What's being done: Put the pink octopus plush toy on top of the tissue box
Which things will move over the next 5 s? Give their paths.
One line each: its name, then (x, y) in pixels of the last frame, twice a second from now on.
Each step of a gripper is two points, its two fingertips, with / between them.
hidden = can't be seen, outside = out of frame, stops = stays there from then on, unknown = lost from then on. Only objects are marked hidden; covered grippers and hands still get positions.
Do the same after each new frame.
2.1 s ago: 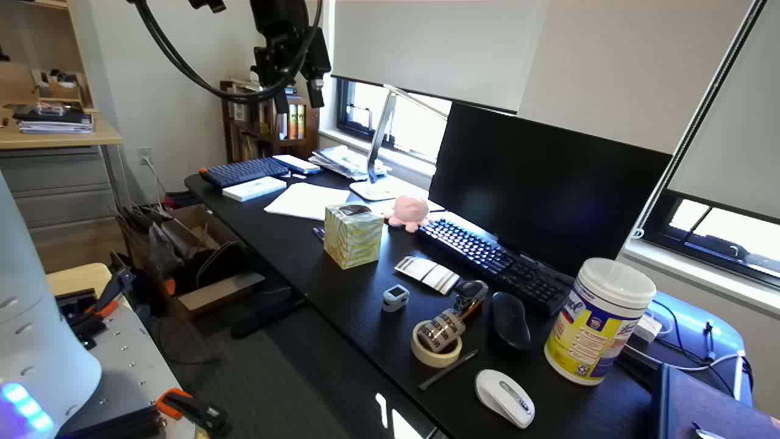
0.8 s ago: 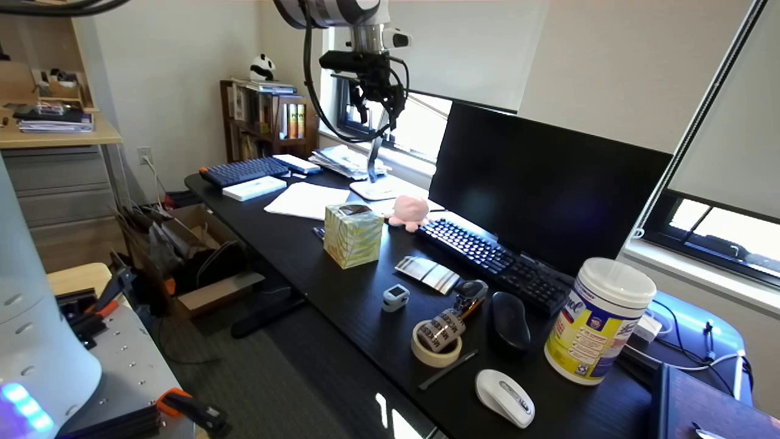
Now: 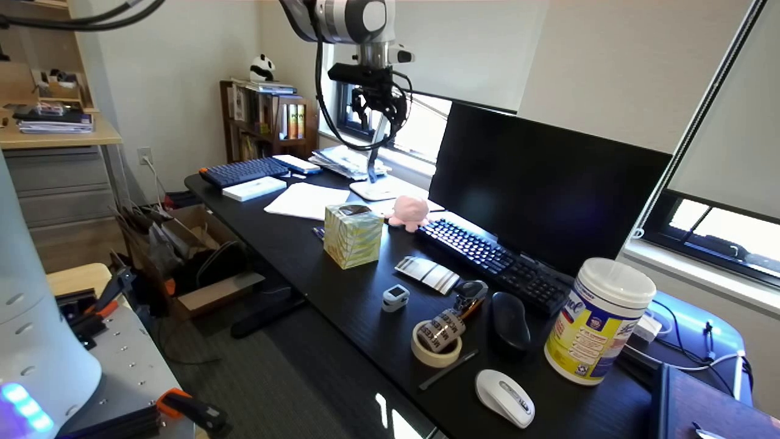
pink octopus plush toy: (408, 213) (408, 213) (408, 213) (408, 213) (408, 213) (408, 213) (406, 210) (391, 185) (399, 149) (404, 137) (392, 137)
gripper: (393, 137)/(367, 130) (397, 164)/(373, 155) (401, 189)/(383, 179) (410, 202)/(394, 192) (412, 204)/(397, 193) (409, 208)/(400, 202) (401, 203)/(399, 201) (386, 177)/(385, 176) (394, 137)/(393, 137) (400, 123)/(399, 123) (392, 128)/(390, 128)

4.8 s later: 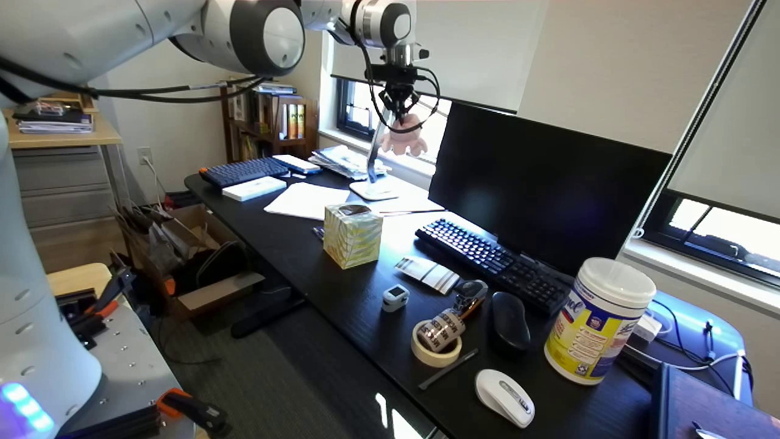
pink octopus plush toy: (405, 135) (373, 140) (351, 147) (342, 159) (337, 167) (344, 163) (325, 169) (329, 188) (185, 187) (284, 175) (355, 190)
green-yellow tissue box: (352, 235) (352, 235) (352, 235) (352, 235) (352, 235) (352, 235) (352, 235) (352, 235) (207, 239) (300, 237) (352, 235)
gripper: (400, 124)/(399, 124) (370, 134)/(369, 134) (354, 132)/(353, 132) (336, 155)/(334, 155) (336, 157)/(335, 157) (338, 153)/(336, 153) (322, 159)/(320, 159) (325, 175)/(323, 175) (321, 170)/(319, 170) (329, 155)/(327, 155) (354, 174)/(352, 174)

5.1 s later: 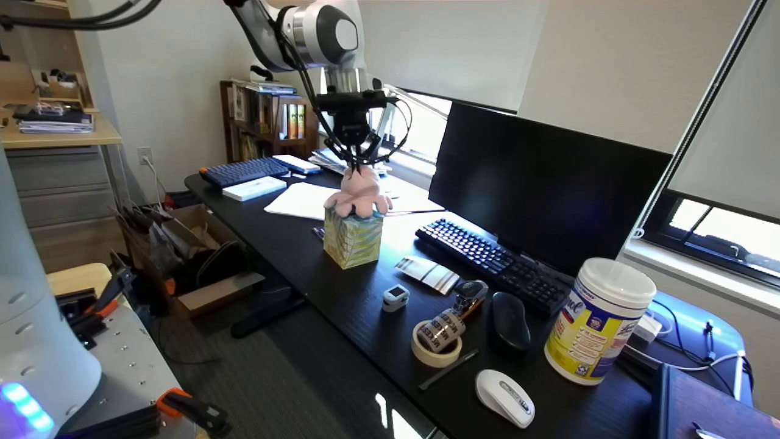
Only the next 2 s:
gripper: (358, 176)/(356, 176) (361, 188)/(356, 188) (377, 182)/(355, 183) (390, 141)/(356, 142) (407, 91)/(369, 98)

